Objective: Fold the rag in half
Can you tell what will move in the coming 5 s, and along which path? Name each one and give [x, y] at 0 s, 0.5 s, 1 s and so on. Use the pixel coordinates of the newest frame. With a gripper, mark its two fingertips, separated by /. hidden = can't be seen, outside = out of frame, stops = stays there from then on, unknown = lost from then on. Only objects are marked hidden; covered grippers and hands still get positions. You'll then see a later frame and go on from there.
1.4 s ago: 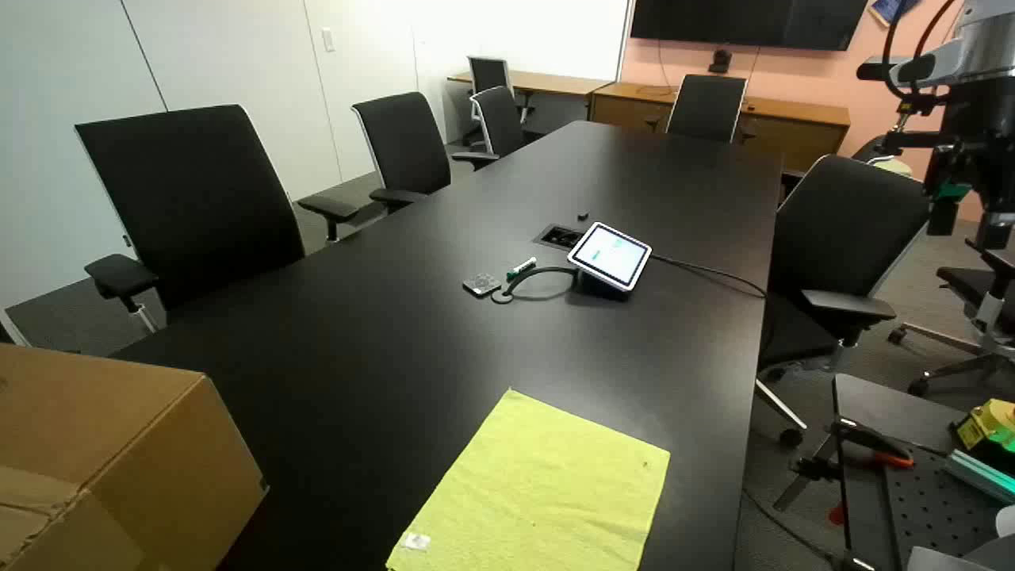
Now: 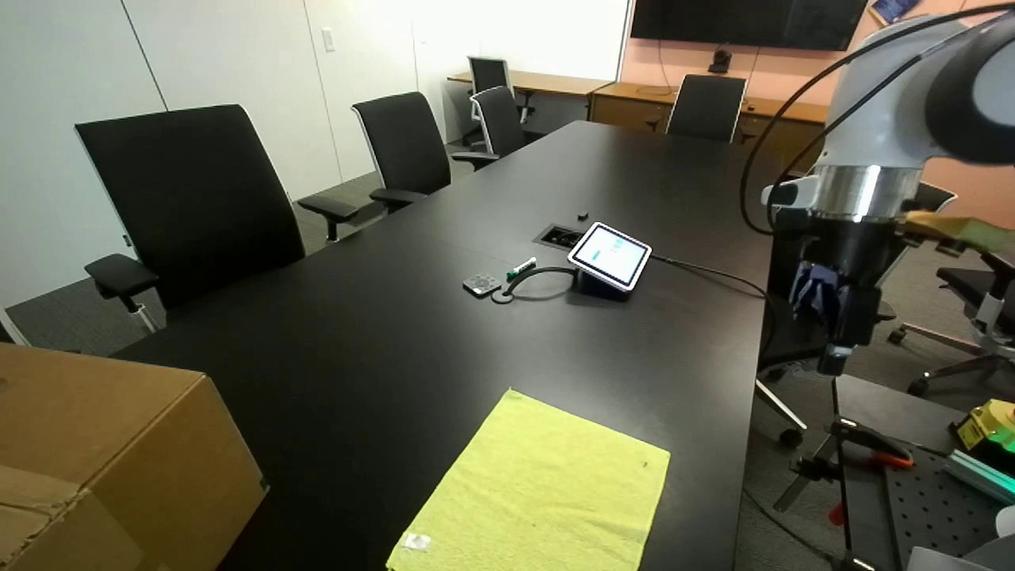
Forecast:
gripper: [798, 343]/[825, 372] [733, 397]/[743, 436] [685, 437]/[685, 482] [669, 444]/[662, 487] [651, 436]/[638, 473] [649, 450]/[635, 487] [648, 453]/[634, 488] [638, 469]/[631, 487] [637, 472]/[636, 474] [637, 468]/[636, 469] [614, 455]/[613, 456]

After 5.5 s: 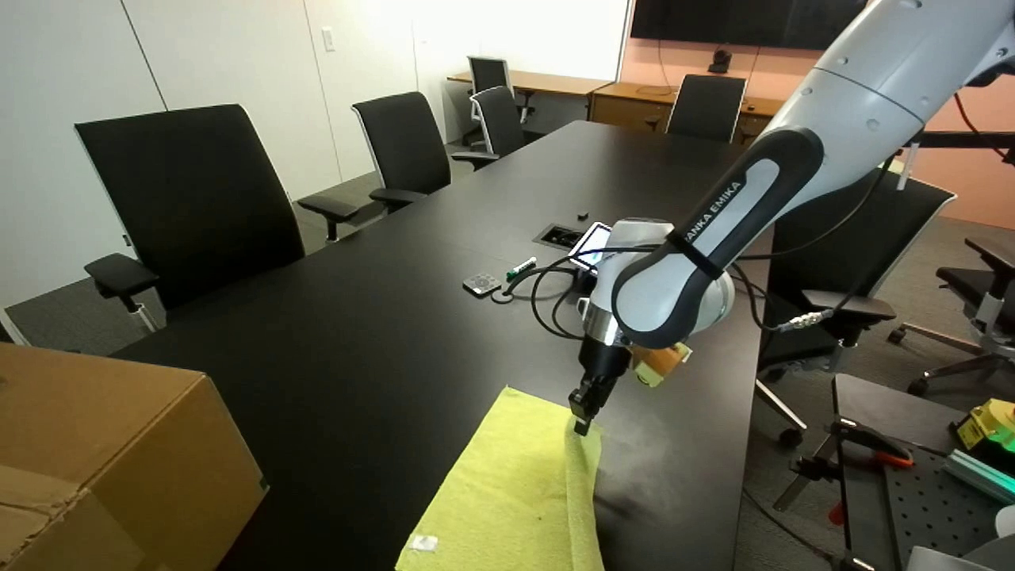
yellow rag: [517, 493] [504, 493] [500, 495] stops
gripper: [583, 430]/[582, 431] [546, 414]/[545, 415] [521, 409]/[520, 410] [505, 386]/[491, 397] [526, 407]/[498, 433] [598, 484]/[587, 530] [616, 524]/outside [590, 523]/outside [575, 519]/outside [566, 533]/outside [567, 543]/outside

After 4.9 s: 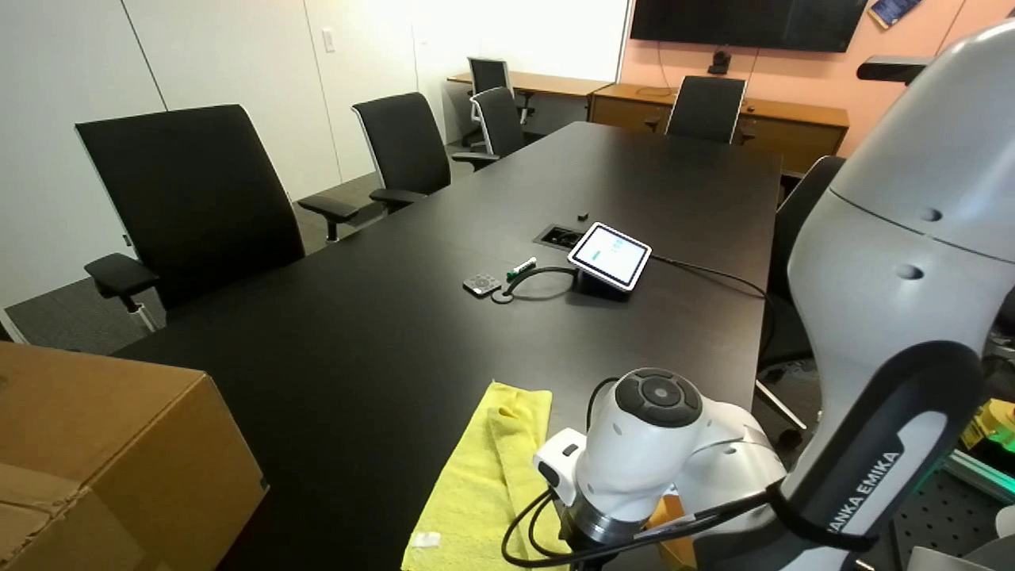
yellow rag: [495, 492] [495, 492] [495, 492] [495, 492] [495, 492] [494, 493] [492, 491] [490, 490] [485, 490] [478, 494] [471, 496]
gripper: [564, 540]/outside [571, 548]/outside [564, 539]/outside [563, 536]/outside [564, 547]/outside [567, 557]/[567, 561] [560, 544]/[560, 548] [545, 532]/[545, 534] [502, 525]/[502, 525] [454, 532]/[453, 533] [430, 532]/[430, 532]

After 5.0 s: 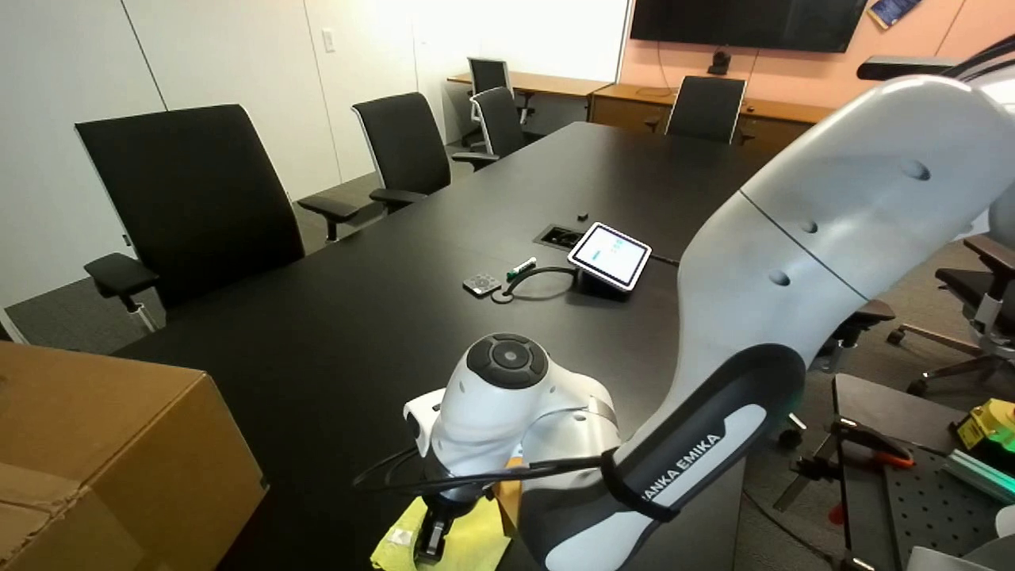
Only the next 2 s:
gripper: [430, 532]/[430, 532] [410, 503]/[404, 515] [435, 465]/[414, 509] [559, 413]/[539, 462] [664, 388]/[649, 436]

